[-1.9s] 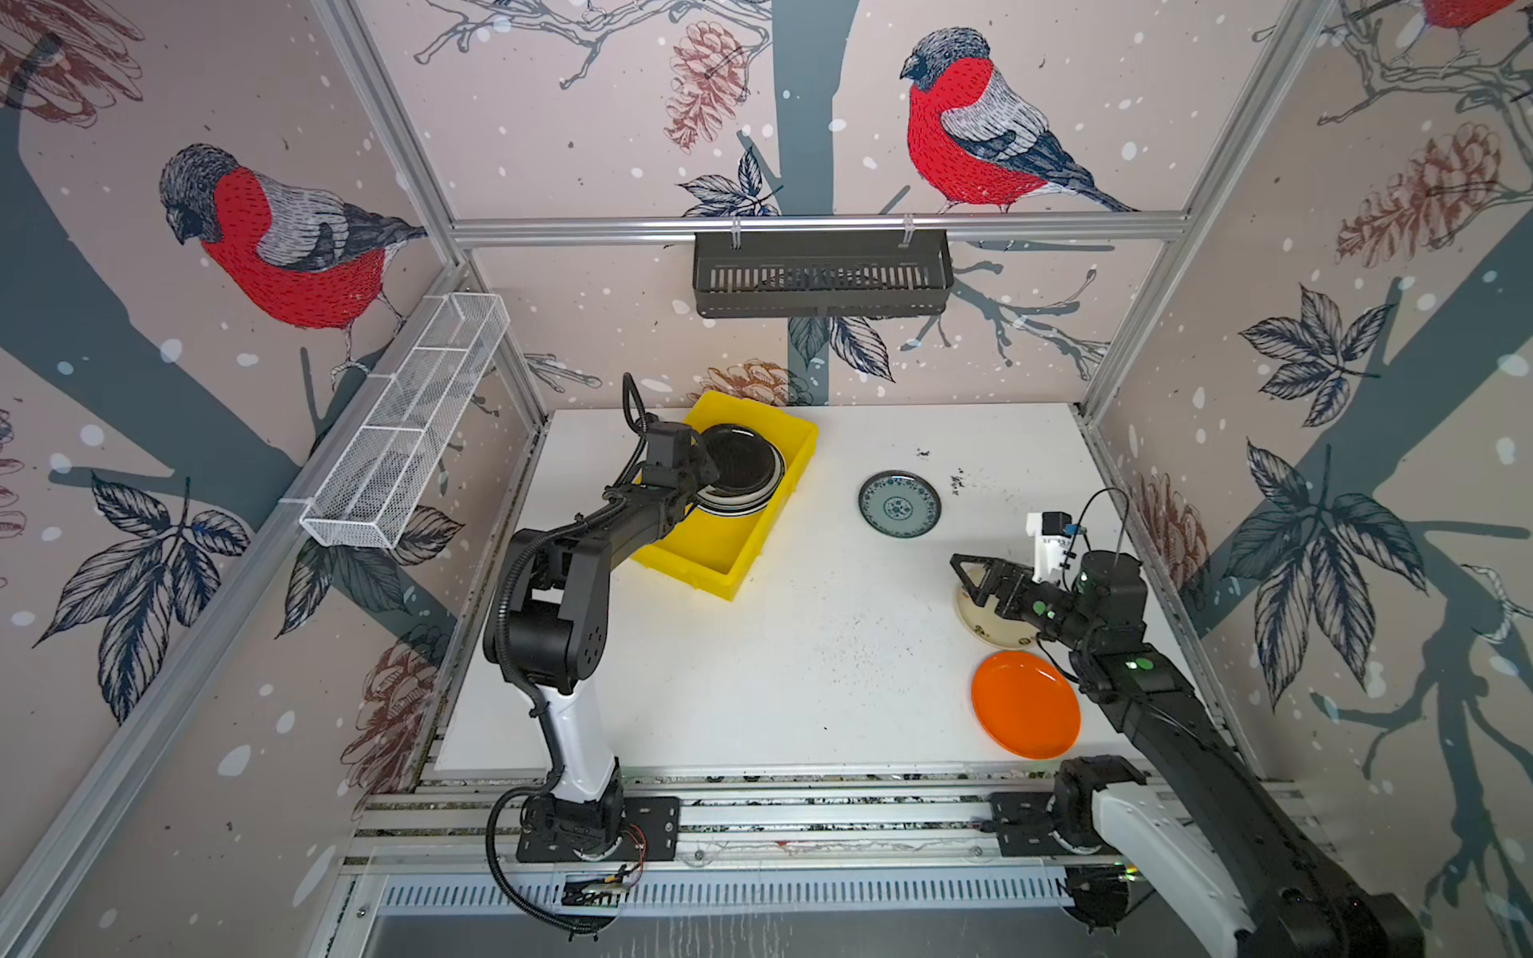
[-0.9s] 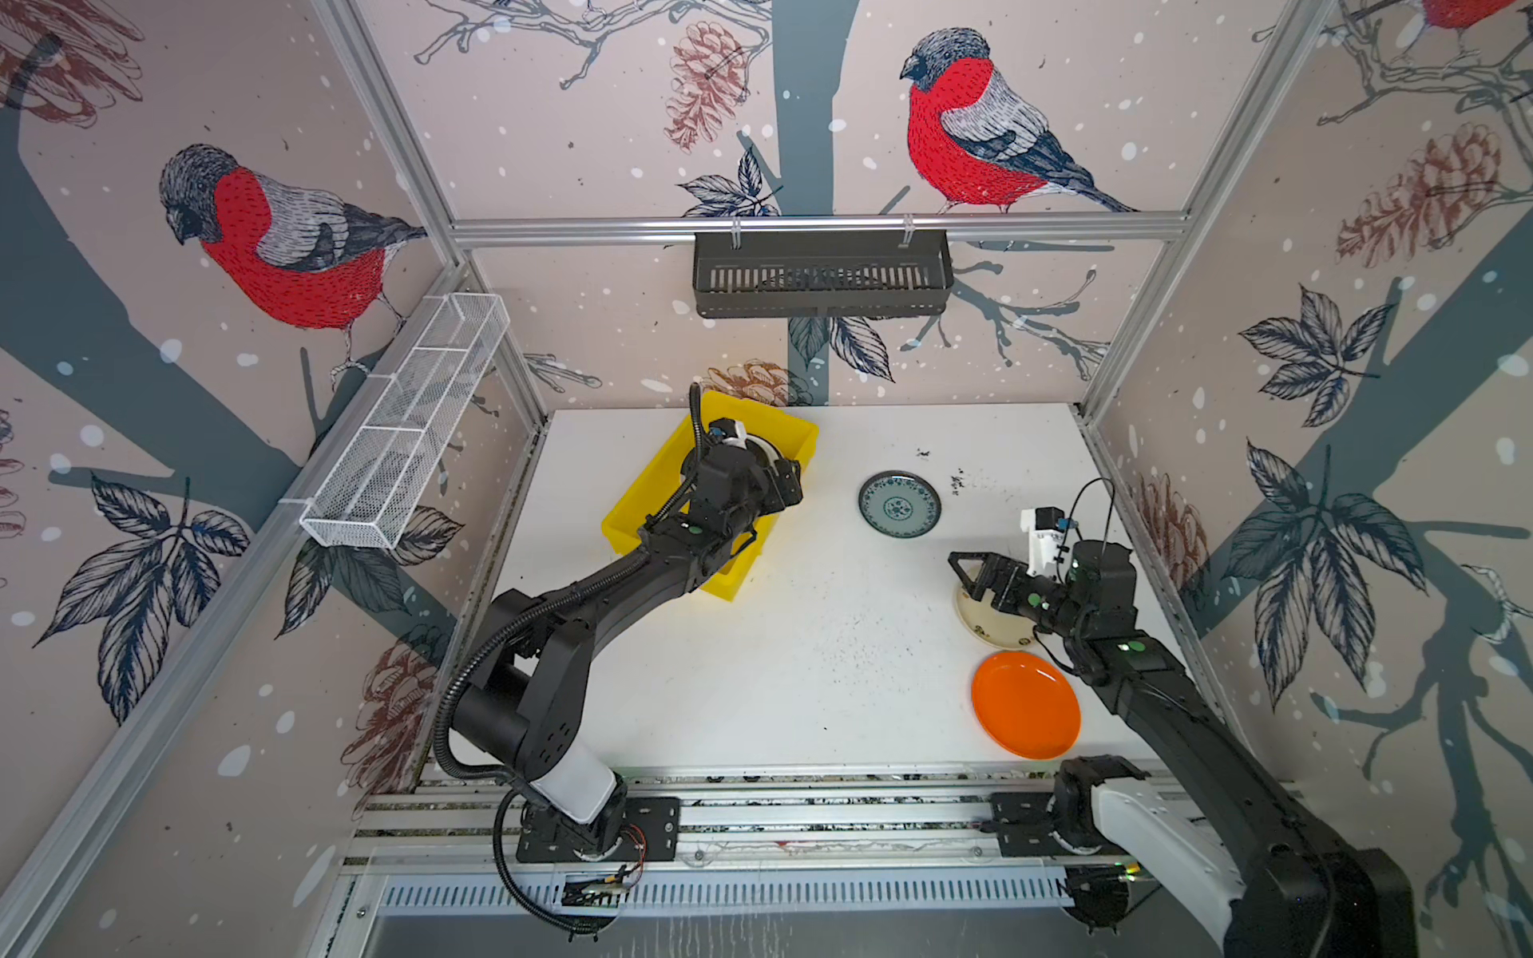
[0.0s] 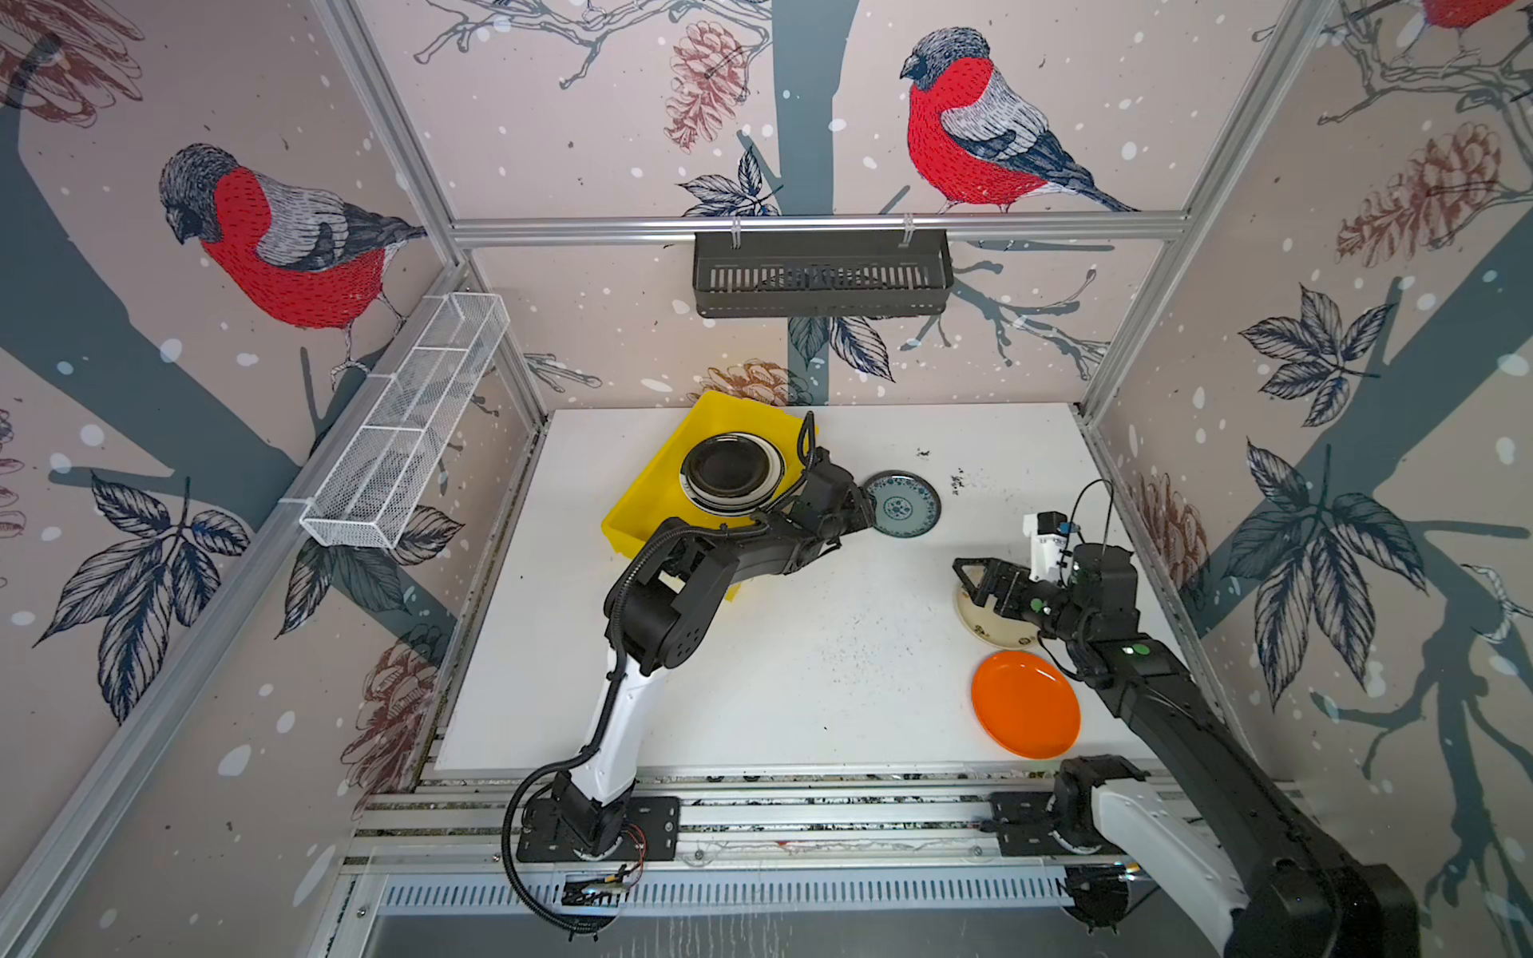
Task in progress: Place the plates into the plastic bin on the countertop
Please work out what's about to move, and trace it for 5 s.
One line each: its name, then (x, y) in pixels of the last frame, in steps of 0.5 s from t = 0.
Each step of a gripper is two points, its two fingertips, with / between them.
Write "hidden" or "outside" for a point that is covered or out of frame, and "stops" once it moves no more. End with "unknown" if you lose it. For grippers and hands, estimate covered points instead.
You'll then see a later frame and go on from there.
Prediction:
teal patterned plate: (898, 503) (898, 503) (899, 503) (903, 505) (891, 502) (830, 487) (770, 472) (721, 460) stops
robot's left gripper: (849, 508)/(875, 500) (860, 508)/(878, 503) (861, 505)/(875, 503) (868, 497)/(870, 497) (861, 494)/(863, 494) (830, 451)/(832, 450) (712, 436)/(715, 435) (675, 457)/(678, 456) (676, 457)/(686, 453) (682, 454)/(726, 437) (784, 488)/(829, 485)
robot's right gripper: (955, 563)/(993, 573) (955, 578)/(993, 588) (956, 580)/(993, 591) (957, 579)/(994, 590) (957, 579)/(994, 590) (956, 578)/(992, 587) (956, 575)/(991, 585) (954, 575)/(989, 585) (953, 573)/(988, 585) (973, 559)/(1015, 576) (1035, 576)/(1083, 610)

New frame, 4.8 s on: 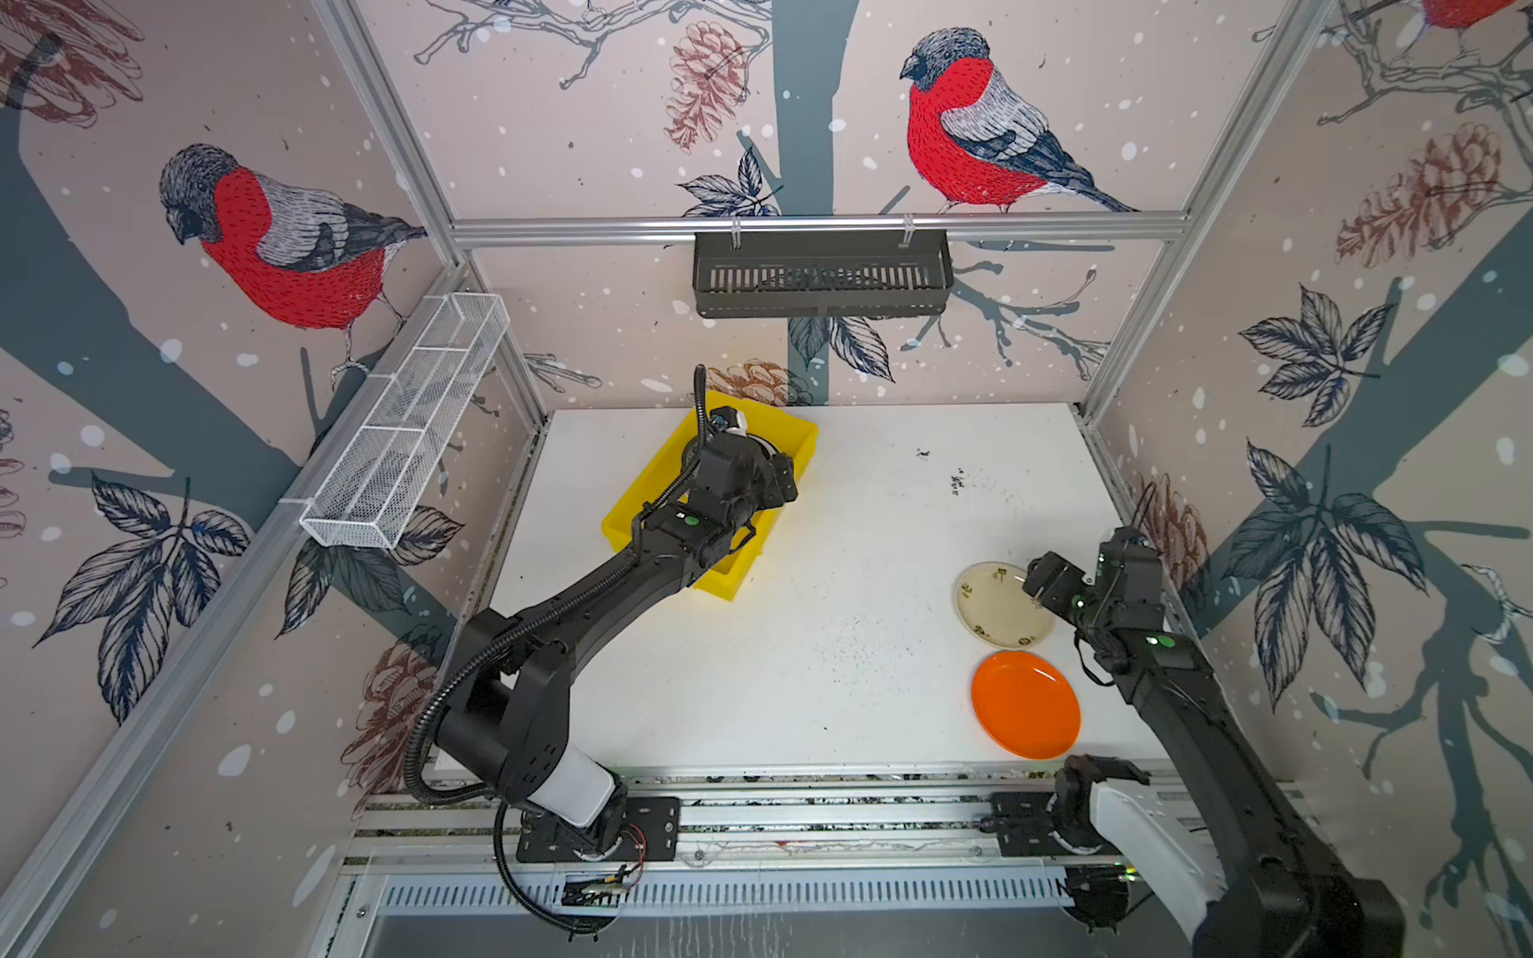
cream plate: (1001, 604) (1001, 604) (990, 599) (955, 585) (930, 575) (932, 575) (921, 559) (853, 489) (734, 441) (713, 449) (733, 462)
robot's left gripper: (746, 471)/(792, 462) (823, 532)/(866, 534) (858, 563)/(897, 563) (879, 574)/(913, 572) (878, 574)/(908, 572) (892, 572)/(898, 571) (889, 565)/(891, 565) (816, 465)/(818, 464) (697, 444)/(699, 443) (671, 440)/(673, 439) (652, 458)/(698, 442)
robot's right gripper: (1030, 564)/(1079, 596) (1021, 589)/(1068, 621) (1001, 595)/(1045, 623) (948, 577)/(989, 593) (950, 562)/(991, 575) (960, 551)/(1001, 565) (962, 554)/(1003, 568) (978, 534)/(1015, 552) (981, 539)/(1018, 557) (1000, 563)/(1045, 588) (997, 583)/(1049, 614)

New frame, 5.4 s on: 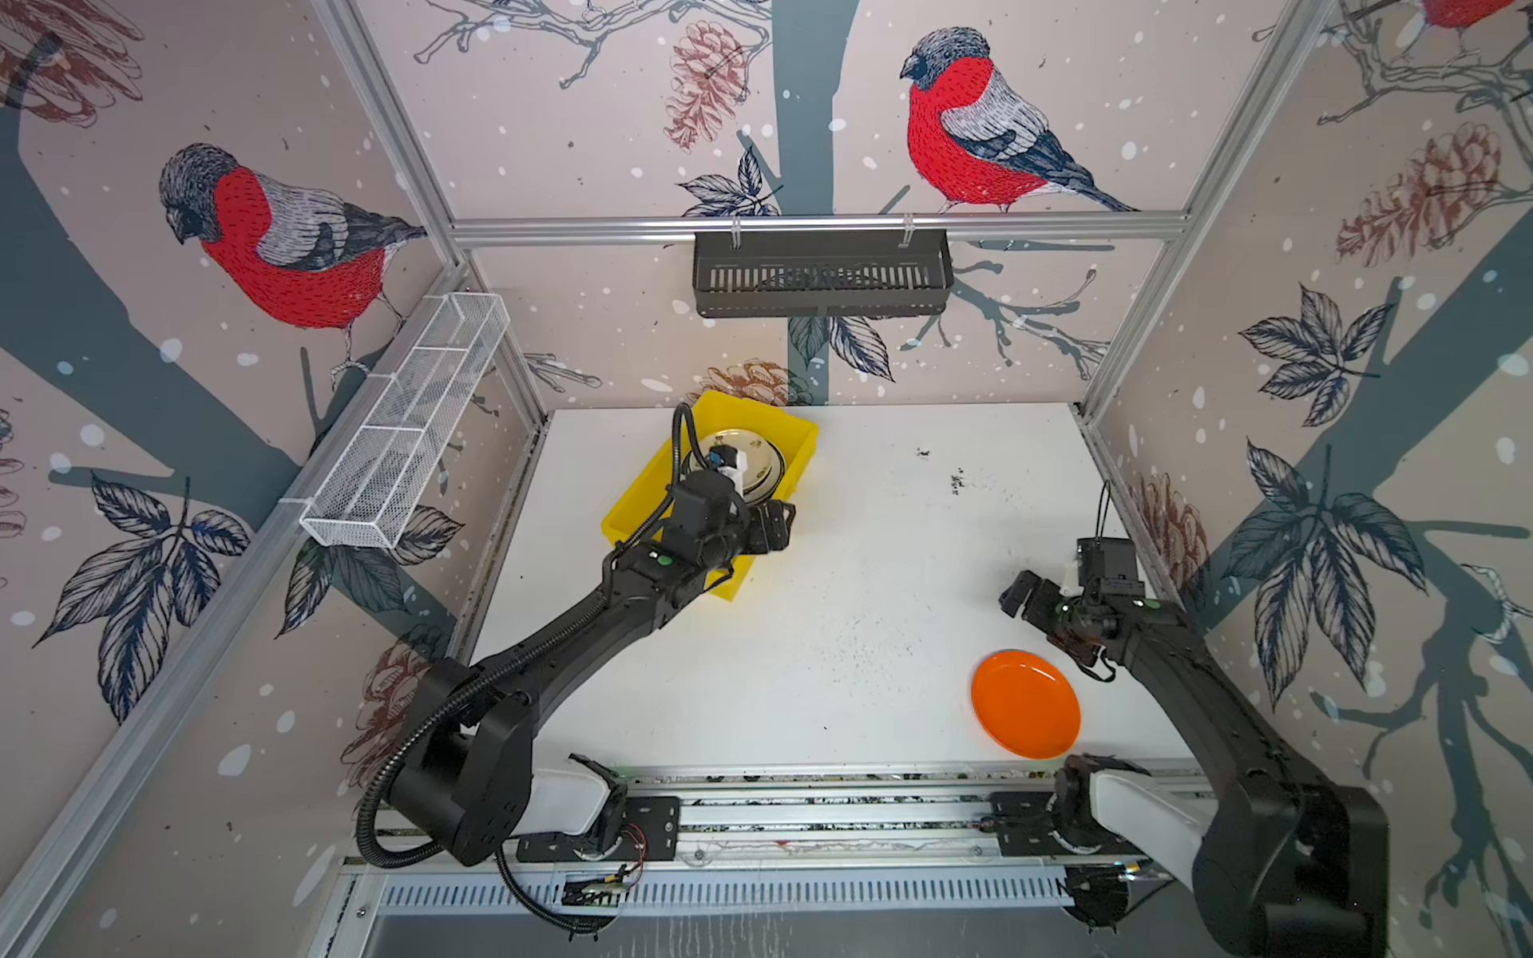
orange plate: (1025, 704) (1025, 704) (1025, 704) (1025, 704) (1025, 704) (1010, 689) (998, 678) stops
robot's left gripper: (750, 512)/(794, 510) (847, 588)/(884, 596) (895, 617)/(922, 622) (903, 626)/(930, 629) (886, 614)/(918, 616) (878, 616)/(911, 617) (876, 616)/(910, 616) (881, 626)/(914, 628) (922, 643)/(953, 646) (935, 658)/(955, 656) (943, 664)/(954, 662)
robot's right gripper: (1001, 598)/(1053, 634) (998, 599)/(1051, 634) (984, 621)/(1035, 659) (968, 654)/(1015, 696) (951, 638)/(992, 679) (940, 622)/(979, 661) (944, 600)/(980, 640) (971, 559)/(1006, 598) (966, 601)/(1006, 639) (966, 629)/(1007, 670) (955, 639)/(989, 682)

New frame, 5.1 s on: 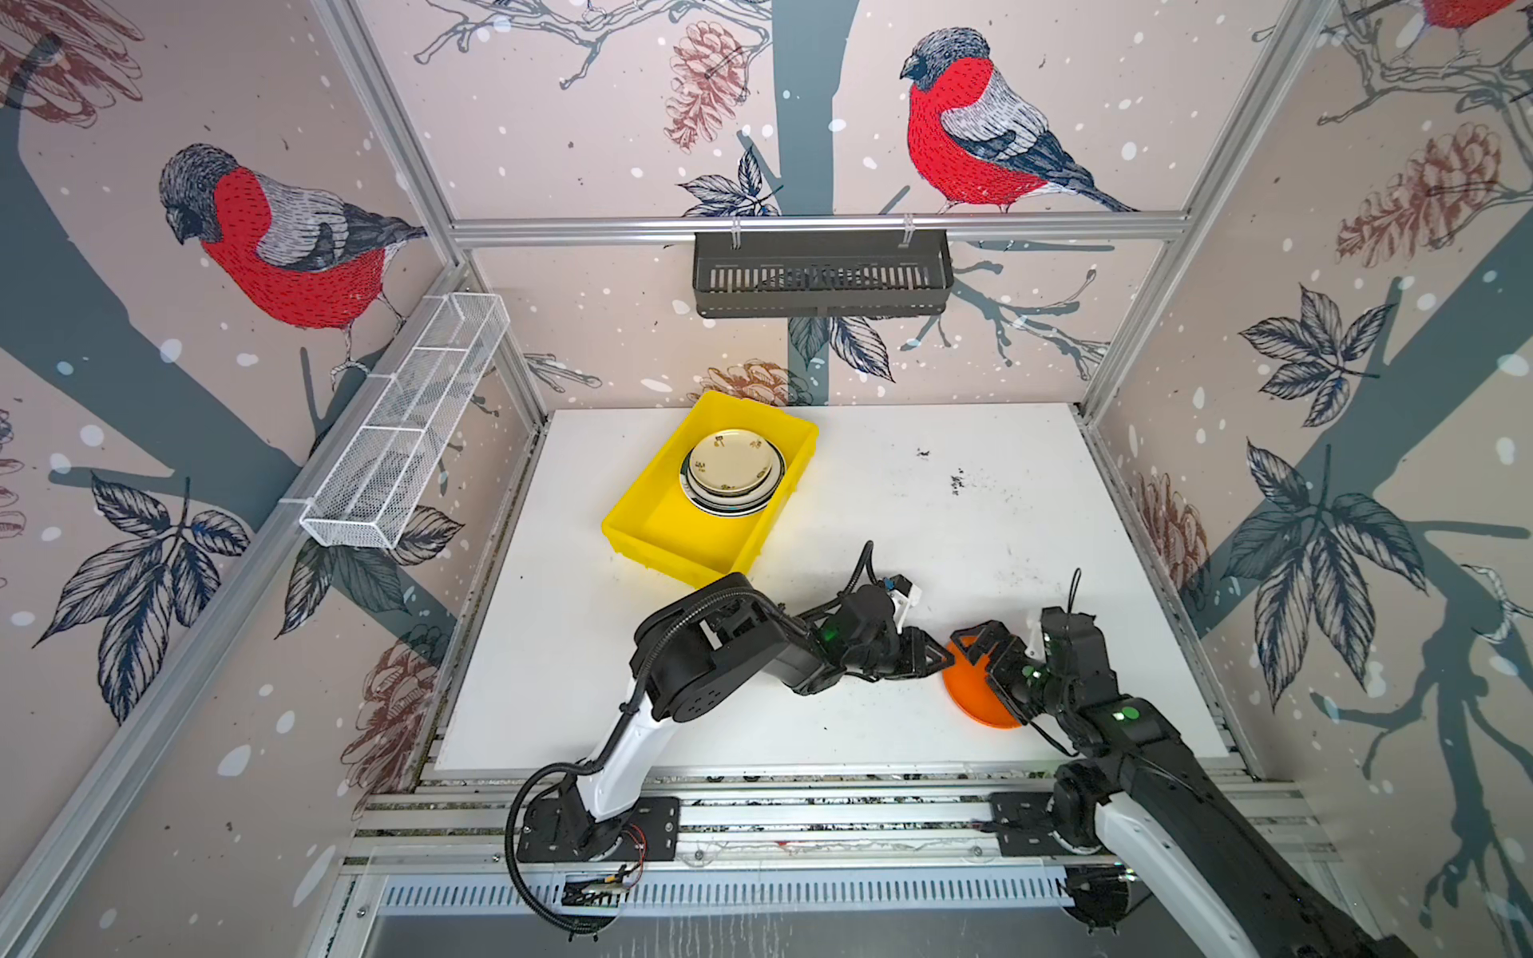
orange plate: (994, 675) (995, 675) (996, 672) (976, 631) (914, 537) (810, 437) (742, 426) (736, 443) stops
robot's left gripper: (944, 664)/(954, 662) (955, 660)/(960, 659) (961, 656)/(963, 656) (941, 629)/(943, 629) (895, 510)/(897, 509) (772, 430)/(774, 430) (706, 446)/(708, 444) (692, 462)/(709, 451) (641, 459)/(689, 436) (569, 549)/(630, 531) (579, 558)/(638, 546)
robot's right gripper: (954, 637)/(986, 680) (954, 636)/(985, 679) (958, 621)/(991, 662) (966, 595)/(1001, 633) (972, 563)/(1005, 596) (973, 555)/(1015, 580) (981, 554)/(1028, 576) (982, 558)/(1031, 581) (982, 550)/(1032, 574) (989, 528)/(1045, 551) (1044, 544)/(1108, 575)

